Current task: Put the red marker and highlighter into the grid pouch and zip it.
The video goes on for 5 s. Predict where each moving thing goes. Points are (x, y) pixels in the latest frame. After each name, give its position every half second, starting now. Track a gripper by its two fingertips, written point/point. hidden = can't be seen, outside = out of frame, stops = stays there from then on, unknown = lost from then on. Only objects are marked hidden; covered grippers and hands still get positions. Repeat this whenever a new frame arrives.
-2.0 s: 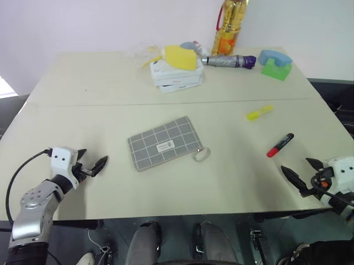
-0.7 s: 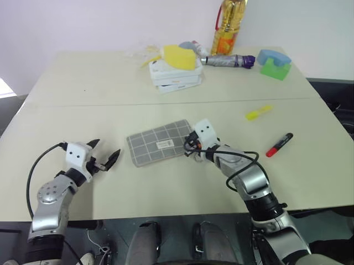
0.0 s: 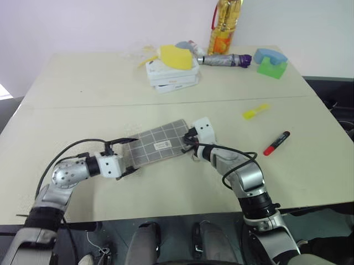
grey grid zipper pouch: (159, 143) (160, 141) (169, 132) (175, 125) (178, 125) (184, 121) (194, 117) (195, 115) (196, 117) (197, 119) (188, 114)
black marker with red cap: (277, 144) (277, 144) (277, 144) (277, 144) (277, 144) (277, 144) (278, 144) (278, 144) (277, 143) (275, 140) (243, 110)
left gripper: (139, 139)/(140, 167) (147, 147)/(144, 151) (151, 142)/(149, 148) (155, 136)/(155, 141) (158, 135)/(158, 141) (165, 132)/(164, 138) (173, 128)/(173, 134) (174, 127)/(174, 133) (176, 130)/(176, 136) (177, 131)/(176, 137) (166, 126)/(167, 132)
right gripper: (182, 139)/(184, 136) (183, 139)/(185, 136) (204, 126)/(217, 121) (202, 131)/(219, 123) (201, 130)/(209, 126) (189, 133)/(195, 129) (172, 144)/(183, 134) (197, 142)/(213, 129) (241, 145)/(254, 142) (269, 147)/(276, 149) (247, 119)/(252, 116)

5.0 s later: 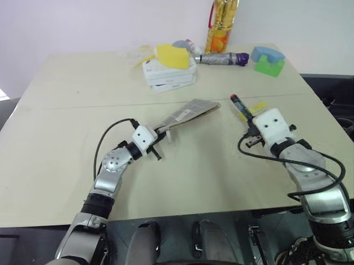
grey grid zipper pouch: (188, 114) (190, 114) (191, 115) (191, 116) (192, 117) (194, 121) (196, 125) (199, 132) (202, 139) (190, 121) (186, 118)
black marker with red cap: (243, 110) (230, 119) (225, 122) (219, 125) (220, 127) (222, 131) (223, 135) (218, 140) (209, 140) hidden hidden
left gripper: (166, 126)/(167, 132) (168, 126)/(169, 132) (168, 127)/(169, 132) (169, 127)/(169, 132) (169, 128)/(170, 133) (171, 129)/(171, 135) (172, 130)/(173, 137) (177, 136)/(176, 143) (184, 142)/(182, 149) (170, 130)/(169, 136) (169, 129)/(169, 135)
right gripper: (247, 119)/(252, 116) (236, 128)/(240, 124) (230, 131)/(235, 126) (225, 134)/(229, 128) (226, 134)/(230, 129) (229, 138)/(232, 132) (231, 142)/(234, 136) (225, 148)/(229, 136) (210, 155)/(216, 128) (230, 109)/(254, 104) (241, 114)/(255, 114)

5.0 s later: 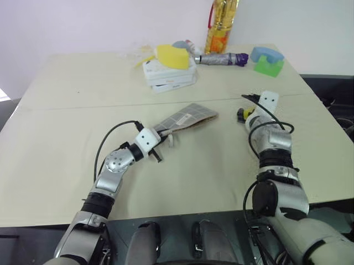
grey grid zipper pouch: (186, 118) (187, 118) (188, 118) (192, 119) (196, 123) (203, 134) (203, 136) (205, 119) (205, 119) (200, 123) (193, 131)
yellow highlighter: (253, 110) (260, 108) (237, 119) (221, 130) (218, 135) (217, 139) (212, 143) hidden hidden hidden hidden
left gripper: (169, 129)/(169, 135) (169, 130)/(169, 135) (166, 128)/(167, 133) (168, 128)/(169, 133) (172, 131)/(172, 137) (178, 139)/(176, 147) (181, 142)/(179, 148) (177, 127)/(181, 131) (177, 127)/(181, 130) (171, 129)/(176, 133) (146, 137)/(158, 147)
right gripper: (241, 114)/(255, 114) (254, 113)/(262, 113) (239, 130)/(247, 123) (225, 141)/(234, 133) (224, 145)/(231, 136) (226, 148)/(228, 135) (211, 156)/(214, 132) (183, 148)/(196, 131) (199, 129)/(202, 127) (254, 120)/(259, 116) (246, 145)/(263, 135)

